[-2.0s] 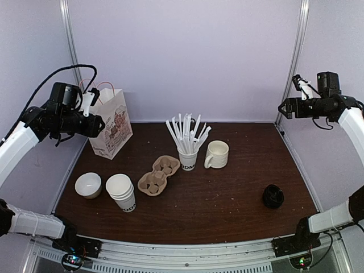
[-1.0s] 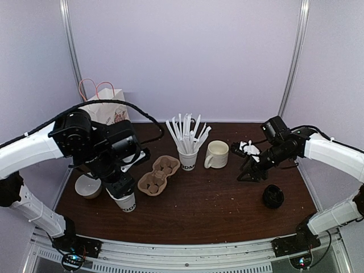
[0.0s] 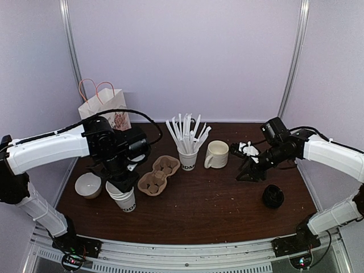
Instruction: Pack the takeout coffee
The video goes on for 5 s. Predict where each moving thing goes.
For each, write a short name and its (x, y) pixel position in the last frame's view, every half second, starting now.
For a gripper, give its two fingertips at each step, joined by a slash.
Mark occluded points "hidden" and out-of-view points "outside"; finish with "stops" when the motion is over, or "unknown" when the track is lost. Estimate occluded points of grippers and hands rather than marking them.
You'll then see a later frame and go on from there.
white paper cup: (121, 191) (121, 191) (120, 190) (112, 179) (109, 172) (110, 170) (109, 169) (109, 167) (108, 162) (110, 161) (114, 165)
stack of white paper cups: (122, 195) (122, 195) (121, 194) (114, 183) (111, 176) (112, 174) (112, 172) (112, 170) (110, 166) (113, 164) (117, 169)
robot's left gripper: (124, 185)/(130, 189) (126, 187)/(129, 189) (127, 188)/(128, 188) (113, 171)/(114, 171) (111, 165)/(112, 166) (114, 164)/(115, 164) (117, 162)/(118, 162) (114, 159)/(114, 160) (115, 158)/(115, 158) (117, 156)/(118, 156) (115, 159)/(115, 159)
robot's right gripper: (237, 179)/(238, 171) (236, 180)/(237, 172) (236, 180)/(237, 172) (236, 181)/(237, 174) (235, 182)/(236, 175) (235, 183)/(236, 176) (233, 184)/(234, 176) (185, 183)/(186, 176) (184, 183)/(184, 175) (172, 171)/(176, 164) (137, 159)/(145, 159)

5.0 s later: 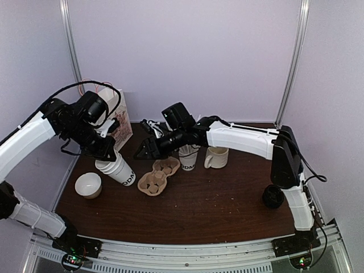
white paper cup: (114, 165) (115, 168) (118, 169) (114, 168) (110, 159) (111, 160) (130, 154) (172, 181) (205, 204) stops
stack of white paper cups: (117, 169) (119, 171) (121, 173) (118, 172) (123, 177) stops
brown cardboard cup carrier: (159, 176) (159, 176) (159, 176) (159, 176) (152, 173) (149, 171) stops
robot's left gripper: (114, 159)/(115, 159) (116, 162)/(116, 162) (119, 162)/(119, 162) (116, 160)/(116, 160) (113, 153)/(113, 153) (115, 155)/(115, 155) (122, 138)/(122, 138) (184, 190)/(184, 191) (207, 204)/(209, 208) (185, 173)/(191, 185) (144, 163)/(147, 165)
robot's right gripper: (135, 158)/(144, 158) (122, 160)/(133, 162) (121, 158)/(132, 161) (122, 158)/(133, 160) (128, 165)/(139, 166) (129, 160)/(140, 159) (143, 127)/(153, 124) (237, 96)/(243, 98) (254, 100)/(260, 103) (255, 98)/(261, 102) (258, 99)/(264, 104)

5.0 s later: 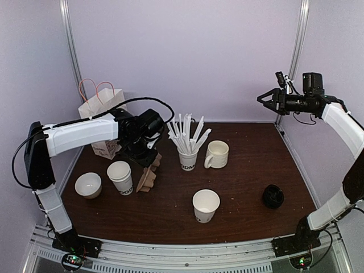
brown cardboard cup carrier: (149, 171) (150, 171) (155, 172) (159, 173) stops
black plastic lid: (274, 194) (274, 194) (274, 194) (274, 194) (274, 194) (274, 194) (274, 194) (273, 194) (273, 181) (272, 164) (264, 160)
black plastic lid: (273, 196) (273, 196) (273, 196) (273, 196) (273, 196) (273, 196) (273, 196) (273, 196) (272, 183) (271, 167) (261, 162)
robot's left gripper: (144, 162)/(148, 164) (148, 169)/(149, 169) (153, 170)/(155, 171) (138, 159)/(146, 166) (146, 164)/(153, 173) (150, 164)/(157, 173) (151, 165)/(158, 174) (152, 166)/(159, 175) (160, 171)/(167, 180) (165, 171)/(172, 181) (208, 151)/(221, 164)
robot's right gripper: (258, 99)/(264, 104) (259, 99)/(265, 104) (262, 105)/(269, 109) (265, 150)/(271, 144) (276, 199)/(278, 187) (275, 205)/(275, 196) (273, 204)/(273, 199) (275, 201)/(275, 200) (272, 190)/(273, 190) (270, 170)/(270, 169) (261, 158)/(261, 157)

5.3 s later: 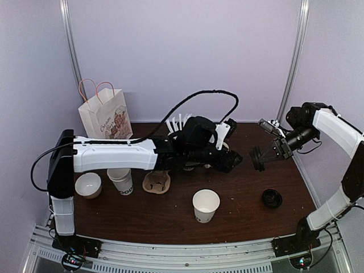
black plastic lid: (259, 159) (260, 160) (260, 160) (262, 157) (263, 154) (253, 151) (243, 148) (242, 148) stops
black plastic lid: (255, 159) (256, 161) (257, 160) (236, 167) (219, 174) (223, 182) (227, 190) stops
robot's left gripper: (227, 151)/(242, 159) (245, 146)/(259, 152) (245, 149)/(258, 153) (244, 150)/(257, 155) (237, 155)/(250, 163) (228, 136)/(239, 163) (228, 136)/(240, 164) (231, 136)/(242, 162) (233, 138)/(245, 164) (232, 141)/(244, 163) (232, 142)/(244, 163)
robot's right gripper: (260, 161)/(260, 160) (261, 163)/(261, 163) (261, 162)/(261, 162) (264, 159)/(264, 159) (265, 156)/(265, 156) (256, 152)/(255, 151) (249, 154)/(249, 153) stops

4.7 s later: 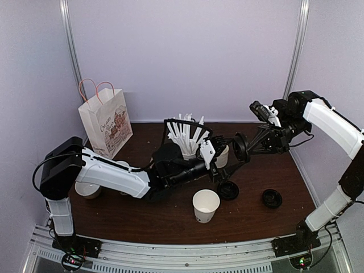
black plastic lid: (241, 148) (239, 151) (216, 164) (200, 192) (205, 198) (206, 198) (207, 200) stops
robot's left gripper: (232, 141)/(244, 163) (230, 145)/(240, 165) (207, 156)/(214, 177) (191, 183)/(196, 202) (197, 188)/(201, 207) (198, 188)/(203, 207) (201, 190)/(205, 209) (201, 191)/(205, 216) (186, 172)/(194, 196) (192, 186)/(204, 197) (195, 191)/(207, 199)
robot's right gripper: (248, 153)/(247, 152) (252, 153)/(246, 150) (255, 156)/(255, 151) (246, 154)/(249, 151) (243, 161)/(246, 159) (242, 161)/(246, 158) (242, 162)/(246, 159) (242, 162)/(246, 159) (240, 164)/(242, 163) (226, 191)/(228, 192) (223, 197)/(224, 197)

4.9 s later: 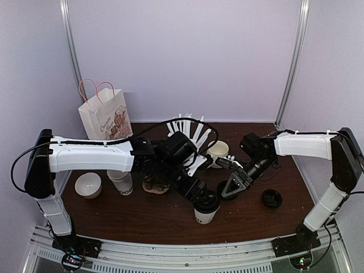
white paper cup: (206, 208) (205, 208) (205, 207) (205, 206) (205, 206) (205, 206) (204, 206) (204, 206) (203, 206) (203, 205) (213, 204)
black plastic lid: (206, 201) (206, 201) (205, 201) (205, 200) (205, 200) (205, 200) (204, 200) (204, 200) (203, 200) (203, 198) (216, 194)
robot's left gripper: (195, 190)/(207, 199) (196, 195)/(207, 202) (196, 195)/(205, 200) (195, 192)/(206, 199) (190, 182)/(201, 190) (184, 183)/(193, 187) (188, 188)/(196, 191) (188, 189)/(197, 192) (188, 191)/(195, 193) (182, 189)/(191, 194) (177, 169)/(188, 178)
robot's right gripper: (223, 196)/(224, 197) (220, 201)/(221, 202) (219, 201)/(220, 203) (218, 197)/(221, 198) (219, 193)/(221, 192) (219, 205)/(221, 203) (215, 206)/(218, 205) (216, 207)/(219, 206) (216, 208)/(221, 205) (215, 201)/(218, 197) (220, 186)/(221, 176)

